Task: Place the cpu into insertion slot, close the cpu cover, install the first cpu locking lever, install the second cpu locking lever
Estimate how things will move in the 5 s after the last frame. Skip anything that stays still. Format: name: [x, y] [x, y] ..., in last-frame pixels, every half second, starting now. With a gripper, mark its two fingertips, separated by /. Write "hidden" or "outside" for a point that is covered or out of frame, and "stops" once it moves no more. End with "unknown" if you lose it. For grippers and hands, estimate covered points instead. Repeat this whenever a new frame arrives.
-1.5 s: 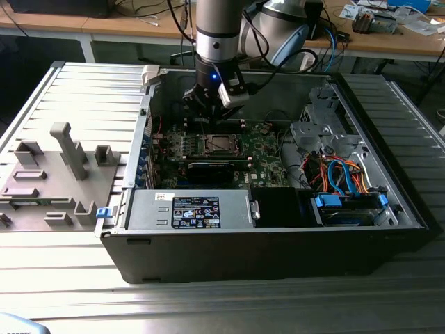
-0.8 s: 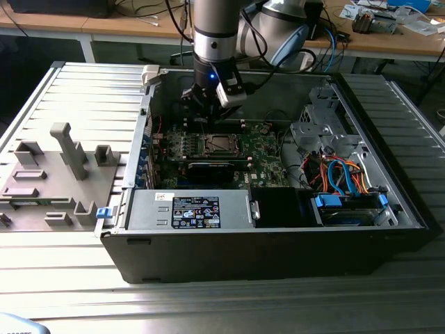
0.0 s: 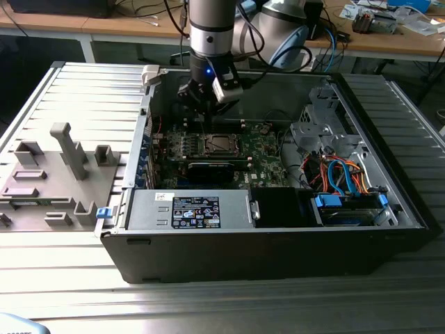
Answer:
gripper: [208, 128]/[208, 128] [206, 127]/[206, 127] [205, 127]/[204, 127] [203, 126]/[203, 126] [201, 126]/[201, 126] [199, 126]/[199, 126] [197, 126]/[196, 126] [194, 126]/[194, 126] [192, 126]/[191, 126] [189, 126]/[189, 126] [187, 126]/[186, 126]

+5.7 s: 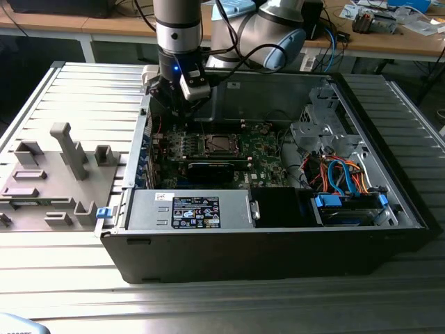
gripper: [184, 125]/[184, 125] [182, 125]/[182, 125] [180, 125]/[180, 125] [179, 125]/[179, 125] [179, 125]/[179, 125] [183, 124]/[182, 124] [185, 123]/[185, 123] [188, 121]/[188, 121] [189, 121]/[188, 121] [191, 119]/[191, 119] [193, 118]/[193, 118]

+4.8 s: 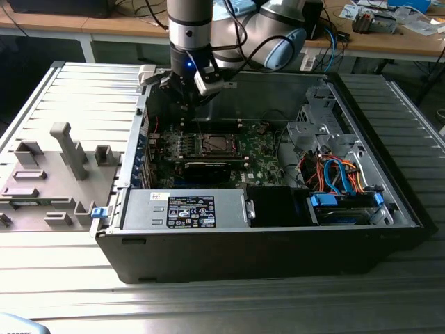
metal CPU locking lever: [199, 127] [200, 126] [202, 126] [207, 126] [212, 127] stops
gripper: [192, 119]/[192, 119] [195, 118]/[194, 118] [197, 118]/[196, 118] [199, 118]/[198, 118] [201, 118]/[200, 118] [202, 118]/[202, 118] stops

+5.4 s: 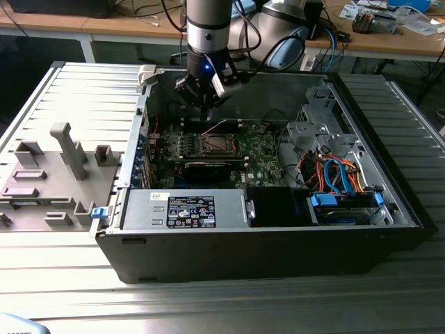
gripper: [205, 120]/[204, 120] [206, 120]/[205, 120] [207, 121]/[206, 121] [207, 121]/[207, 121] [208, 121]/[208, 121] [208, 122]/[208, 122] [208, 122]/[208, 122] [208, 126]/[208, 126] [209, 127]/[208, 127] [211, 128]/[211, 128] [213, 129]/[213, 129]

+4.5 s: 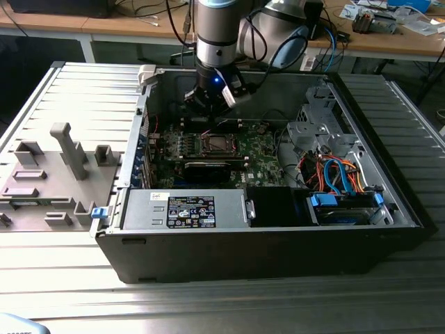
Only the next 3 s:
gripper: [211, 128]/[211, 128] [213, 129]/[213, 129] [216, 131]/[216, 131] [218, 133]/[218, 133] stops

